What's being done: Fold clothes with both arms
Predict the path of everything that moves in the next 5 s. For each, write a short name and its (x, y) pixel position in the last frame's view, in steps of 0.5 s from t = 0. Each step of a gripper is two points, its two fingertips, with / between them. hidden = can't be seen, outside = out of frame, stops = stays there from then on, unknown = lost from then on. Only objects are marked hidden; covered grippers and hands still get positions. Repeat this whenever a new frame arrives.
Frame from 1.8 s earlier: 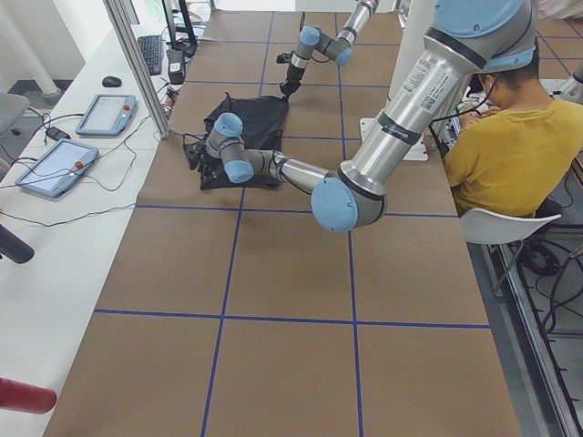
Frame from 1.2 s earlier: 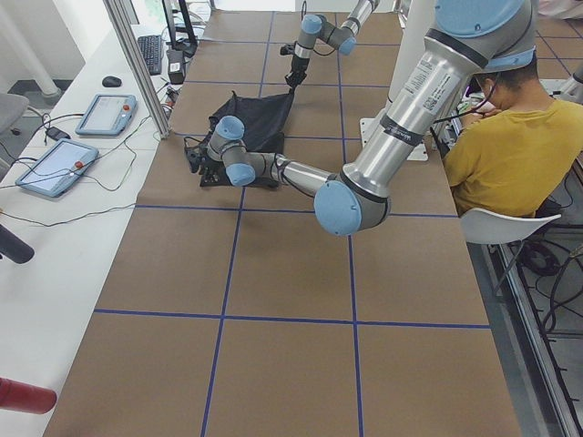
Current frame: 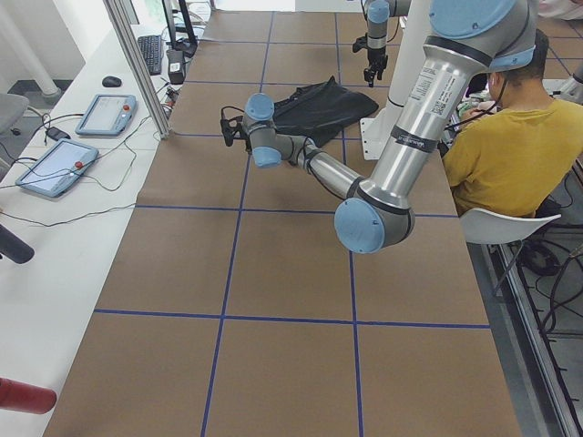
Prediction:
black garment: (311, 118) (310, 118) (310, 118) (310, 118) (309, 118) (309, 118) (306, 119) (295, 126) (284, 132) (272, 135) (268, 137)
robot's left gripper: (248, 149)/(245, 139) (283, 156)/(279, 144) (302, 163)/(297, 152) (302, 164)/(298, 154) (302, 167)/(298, 157) (299, 160)/(299, 160) (292, 153)/(292, 153) (253, 158)/(253, 158) (215, 150)/(215, 150) (203, 143)/(203, 136) (215, 148)/(216, 127)
robot's right gripper: (372, 87)/(379, 81) (352, 77)/(365, 71) (334, 69)/(349, 65) (334, 69)/(348, 65) (336, 70)/(350, 65) (336, 70)/(350, 65) (336, 69)/(350, 64) (335, 69)/(349, 64) (333, 67)/(346, 62) (329, 66)/(342, 62) (320, 76)/(333, 73)

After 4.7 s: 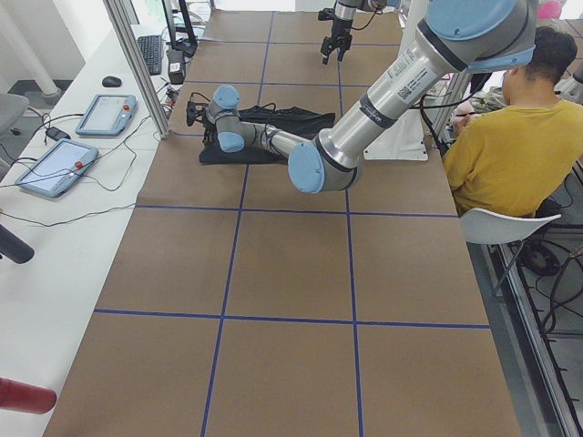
robot's left gripper: (205, 141)/(206, 128) (218, 151)/(219, 129) (220, 153)/(220, 132) (221, 152)/(221, 131) (224, 153)/(224, 131) stops
robot's right gripper: (326, 65)/(340, 62) (316, 86)/(330, 82) (322, 101)/(325, 91) (323, 110)/(320, 102) (322, 124)/(323, 117) (323, 118)/(323, 111) (329, 116)/(328, 110) (330, 117)/(329, 112) (329, 116)/(329, 113) stops

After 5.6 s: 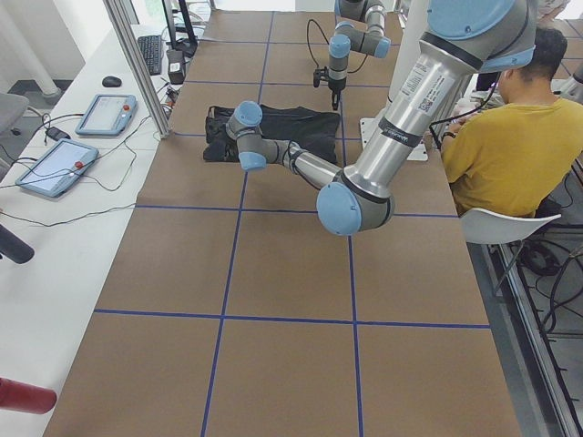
robot's right gripper: (336, 110)/(336, 108) (333, 109)/(336, 103) (321, 113)/(328, 109) (319, 118)/(327, 114) (321, 119)/(330, 114) (323, 119)/(331, 114) (324, 120)/(332, 115) (324, 120)/(332, 116) (326, 120)/(328, 118) (325, 118)/(326, 117) (325, 113)/(326, 113)

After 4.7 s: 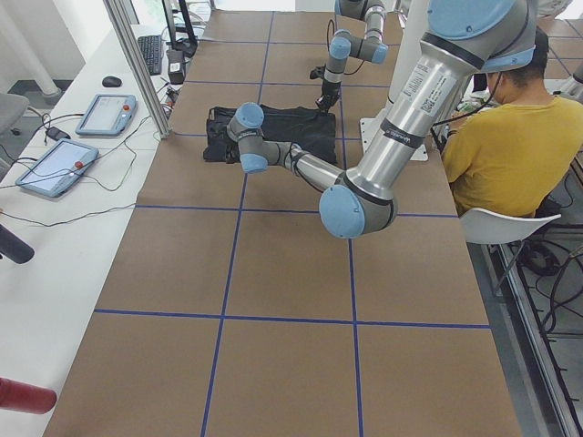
black garment: (271, 135) (271, 135) (271, 135) (271, 135) (271, 135) (271, 135) (271, 135) (271, 135) (271, 135) (277, 133) (288, 129)
robot's left gripper: (226, 158)/(225, 136) (244, 150)/(239, 127) (284, 152)/(276, 131) (319, 159)/(309, 140) (334, 164)/(324, 146) (337, 165)/(328, 150) (339, 165)/(331, 151) (338, 164)/(332, 154) (333, 158)/(333, 158) (339, 146)/(338, 146) (348, 117)/(348, 117)
robot's right gripper: (324, 116)/(325, 115) (325, 112)/(326, 112) (326, 111)/(327, 111) (326, 111)/(327, 110) (326, 111)/(327, 110) (326, 111)/(327, 110) (326, 110)/(327, 110) (326, 110)/(327, 110) (326, 110)/(326, 110) (326, 108)/(327, 108) (335, 89)/(336, 89)

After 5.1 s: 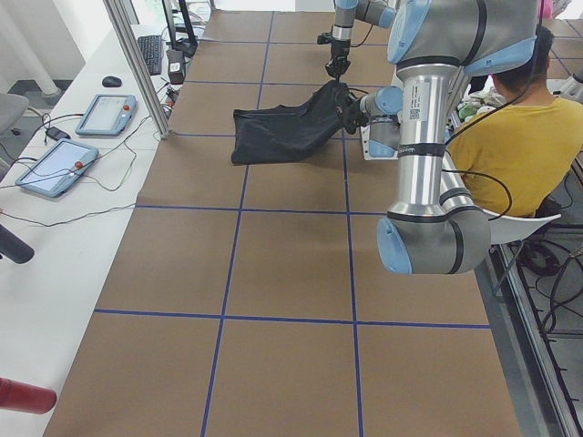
black garment: (290, 128) (282, 130) (273, 131) (268, 132) stops
robot's left gripper: (348, 112)/(347, 112) (317, 109)/(317, 109) (287, 122)/(287, 122) (262, 132)/(261, 132) (226, 154)/(222, 143) (222, 160)/(215, 138) (218, 155)/(215, 132) (211, 162)/(209, 138) stops
robot's right gripper: (335, 86)/(336, 86) (313, 83)/(314, 82) (290, 89)/(291, 89) (271, 98)/(272, 98) (234, 110)/(241, 108) (215, 99)/(230, 94) (232, 97)/(246, 93) (258, 116)/(261, 114) (252, 120)/(252, 120) (236, 115)/(236, 115) (217, 99)/(217, 99)

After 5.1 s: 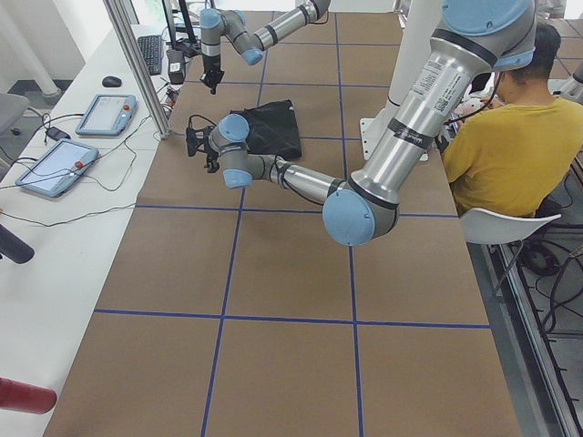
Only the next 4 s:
robot's left gripper: (207, 167)/(205, 143) (202, 198)/(207, 174) (189, 238)/(203, 213) (192, 277)/(210, 252) (192, 305)/(210, 276) (197, 300)/(214, 271) (199, 293)/(216, 264) (209, 292)/(226, 263) (205, 283)/(223, 255)
robot's right gripper: (215, 93)/(215, 93) (215, 63)/(215, 63) (236, 32)/(236, 32) (272, 24)/(272, 24) (291, 12)/(291, 12) (294, 9)/(294, 9) (292, 12)/(292, 6) (290, 11)/(289, 4) (287, 10)/(286, 3)

